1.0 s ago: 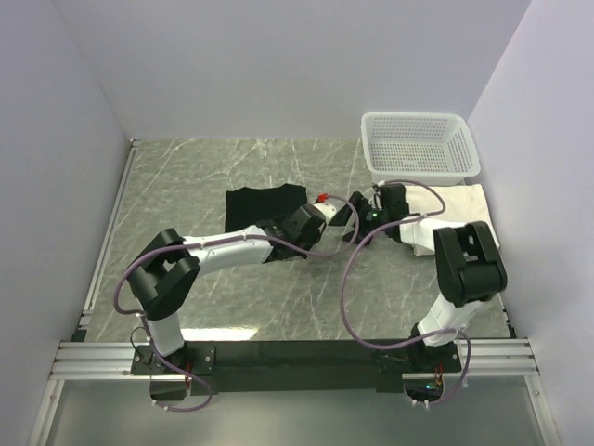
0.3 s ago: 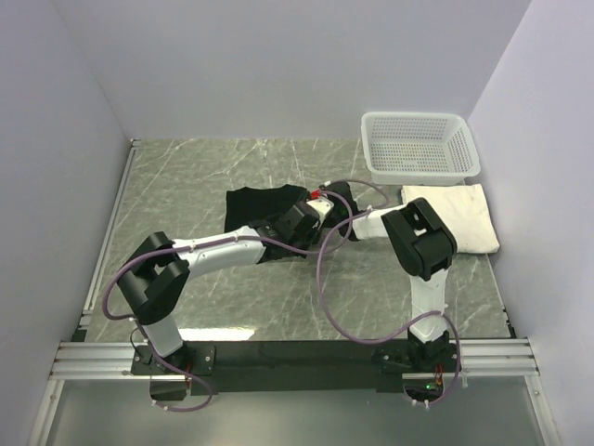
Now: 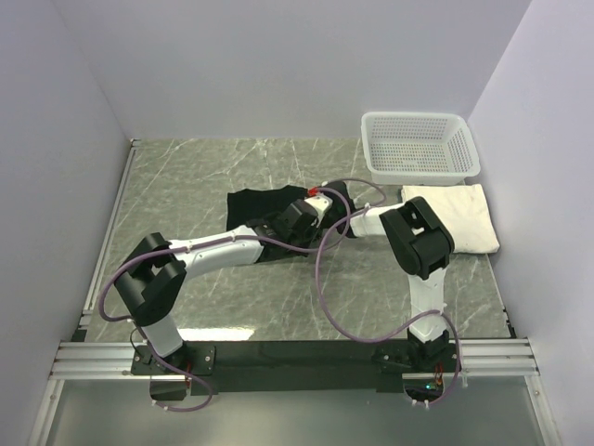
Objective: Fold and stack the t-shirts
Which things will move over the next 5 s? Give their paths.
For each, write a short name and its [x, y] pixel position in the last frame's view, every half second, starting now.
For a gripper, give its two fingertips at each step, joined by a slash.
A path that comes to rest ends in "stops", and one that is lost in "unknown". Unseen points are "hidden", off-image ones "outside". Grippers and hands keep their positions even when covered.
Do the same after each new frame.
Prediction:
folded black t-shirt: [268, 224] [308, 226] [361, 223] [394, 211] [420, 206] [435, 208] [442, 212] [447, 213] stops
robot's left gripper: [308, 243]/[308, 243] [291, 227]/[320, 233] [205, 229]/[230, 215] [197, 231]/[221, 216] [199, 232]/[224, 217] [197, 234]/[222, 219] [197, 236]/[223, 222] [196, 239]/[221, 224] [194, 238]/[219, 223] [181, 223]/[207, 208] [165, 216]/[192, 198]
robot's right gripper: [282, 230]/[290, 237] [314, 237]/[315, 237] [379, 226]/[381, 227] [414, 198]/[416, 198] [449, 203]/[451, 203] [467, 200]/[469, 200] [471, 210]/[474, 210] [482, 204]/[502, 210] [479, 171]/[498, 182] [457, 178]/[469, 186] [462, 181]/[476, 193]

